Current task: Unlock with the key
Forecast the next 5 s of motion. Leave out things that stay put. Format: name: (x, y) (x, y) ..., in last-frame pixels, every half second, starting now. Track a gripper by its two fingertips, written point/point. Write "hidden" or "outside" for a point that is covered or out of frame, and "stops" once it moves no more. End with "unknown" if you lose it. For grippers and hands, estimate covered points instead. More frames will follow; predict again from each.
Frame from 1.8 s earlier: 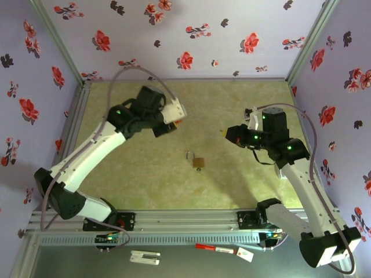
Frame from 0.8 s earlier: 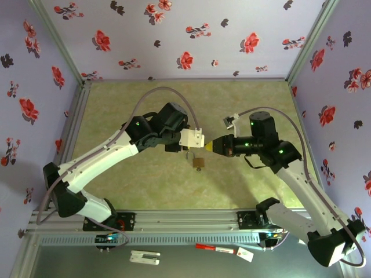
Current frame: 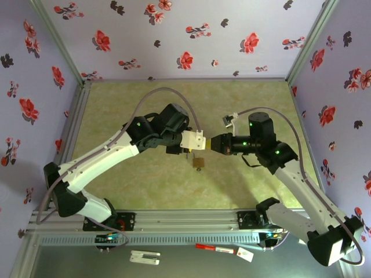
red padlock: hidden hidden hidden hidden hidden hidden (182, 154) (184, 155) (185, 156) (181, 158) (179, 168)
small key: hidden hidden hidden hidden hidden hidden hidden hidden (194, 156) (189, 158) (187, 160)
robot's left gripper: (192, 137)/(191, 146) (192, 138)/(191, 147) (191, 140)/(190, 149) (189, 144)/(188, 152) (186, 144)/(186, 153) (188, 149)/(188, 158) (185, 149)/(185, 158) (185, 151)/(185, 160) (187, 153)/(188, 162) (181, 155)/(182, 163) (180, 156)/(180, 162)
robot's right gripper: (206, 145)/(206, 145) (204, 146)/(204, 146) (203, 148)/(203, 148) (200, 151)/(200, 151) (197, 152)/(197, 152) (199, 156)/(199, 156) (196, 154)/(196, 154) (195, 155)/(195, 155) (197, 157)/(197, 157) (190, 158)/(190, 158) (187, 162)/(188, 162)

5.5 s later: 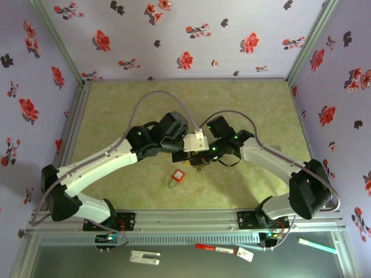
red padlock: (177, 178) (177, 178) (177, 178) (177, 178) (177, 178) (176, 177) (176, 173) hidden hidden (186, 163) (183, 166)
small key: (185, 163) (191, 164) (205, 162) (207, 162) (209, 162) (209, 162) (209, 162) hidden hidden hidden (196, 166)
robot's left gripper: (198, 149)/(198, 149) (187, 134)/(195, 153) (168, 151)/(183, 166) (166, 169)/(181, 178) (168, 171)/(181, 178) (174, 175)/(181, 178) (181, 161)/(185, 167) (189, 152)/(189, 160) (191, 152)/(191, 161) (190, 153)/(191, 161) (188, 158)/(188, 166)
robot's right gripper: (187, 164)/(187, 164) (193, 165)/(193, 165) (206, 163)/(206, 163) (211, 162)/(211, 162) (212, 163)/(212, 163) (212, 163)/(212, 163) (210, 162)/(210, 162) (206, 159)/(206, 159) (202, 157)/(202, 157) (201, 159)/(201, 159) (198, 164)/(198, 164)

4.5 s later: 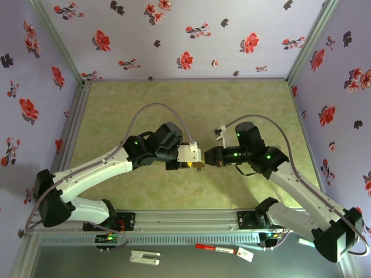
red padlock: (186, 163) (183, 166) (181, 165) (178, 165) (180, 166) (184, 167) (182, 167) (182, 170) (180, 178) (179, 181) (176, 180)
small key: hidden (196, 166) (193, 165) (190, 164) (192, 166) (193, 167) (190, 167) (189, 170) (187, 178) (187, 181) hidden
robot's left gripper: (190, 153)/(191, 161) (188, 158)/(188, 166) (185, 153)/(185, 162) (183, 155)/(184, 163) (184, 161)/(184, 169) (185, 159)/(186, 167) (184, 160)/(185, 168) (184, 164)/(185, 171) (181, 175)/(182, 182) (181, 179)/(182, 185) (186, 170)/(190, 184)
robot's right gripper: (201, 159)/(201, 159) (198, 164)/(198, 164) (193, 161)/(194, 161) (192, 162)/(192, 162) (192, 167)/(193, 167) (193, 165)/(193, 165) (191, 166)/(191, 166) (191, 169)/(191, 169) (188, 179)/(188, 179) stops

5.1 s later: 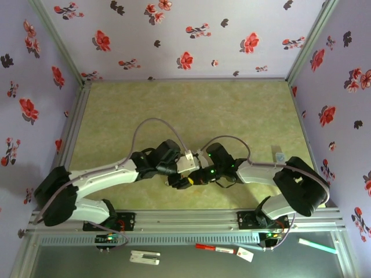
red padlock: (176, 180) (176, 180) (176, 181) (177, 182) hidden hidden hidden hidden (182, 166) (180, 165) (183, 165)
robot's left gripper: (188, 166)/(192, 182) (183, 165)/(186, 182) (178, 169)/(183, 185) (180, 169)/(183, 183) (183, 173)/(184, 180) (185, 174)/(186, 181) (186, 167)/(187, 175) (191, 160)/(192, 169) (184, 157)/(184, 166) (181, 157)/(183, 166) (185, 159)/(187, 167)
robot's right gripper: (188, 182)/(188, 182) (188, 182)/(188, 182) (188, 182)/(188, 182) (188, 181)/(188, 181) (190, 180)/(190, 180) (192, 181)/(192, 181) (193, 176)/(193, 176) (198, 170)/(198, 170) (192, 167)/(192, 167) (190, 165)/(190, 164) (192, 163)/(194, 163)

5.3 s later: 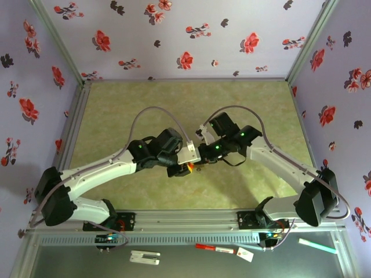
red padlock: (186, 166) (186, 166) (186, 166) (186, 166) (186, 166) (184, 166) hidden hidden hidden (173, 125) (170, 130)
robot's left gripper: (188, 161)/(190, 169) (187, 161)/(189, 169) (187, 162)/(189, 169) (187, 162)/(189, 169) (187, 162)/(189, 170) (185, 164)/(187, 171) (184, 161)/(186, 168) (182, 149)/(185, 157) (183, 144)/(187, 151) (172, 125)/(179, 128) (174, 126)/(180, 126)
robot's right gripper: (192, 162)/(195, 162) (193, 160)/(200, 161) (195, 158)/(200, 160) (196, 160)/(199, 161) (196, 161)/(198, 161) (194, 163)/(194, 163) (190, 163)/(190, 163) (189, 154)/(189, 154) (190, 147)/(192, 154) (217, 137)/(222, 149) (196, 147)/(206, 151)

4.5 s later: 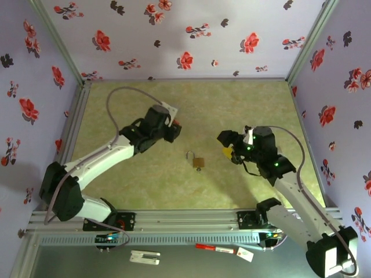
red padlock: (173, 125) (170, 130) (165, 144) (162, 160) (162, 177) (168, 177) (176, 173) (184, 169) stops
robot's left gripper: (172, 124)/(179, 128) (173, 126)/(180, 127) (162, 140)/(168, 143) (166, 154)/(171, 159) (169, 176)/(172, 182) (171, 174)/(174, 180) (180, 166)/(182, 173) (187, 165)/(189, 173) stops
robot's right gripper: (216, 138)/(222, 149) (196, 147)/(206, 151) (200, 147)/(211, 151) (210, 148)/(222, 153) (211, 149)/(223, 154) (212, 151)/(225, 156) (211, 152)/(222, 157) (198, 156)/(205, 159) (192, 161)/(198, 164) (187, 165)/(191, 168) (186, 168)/(189, 169)

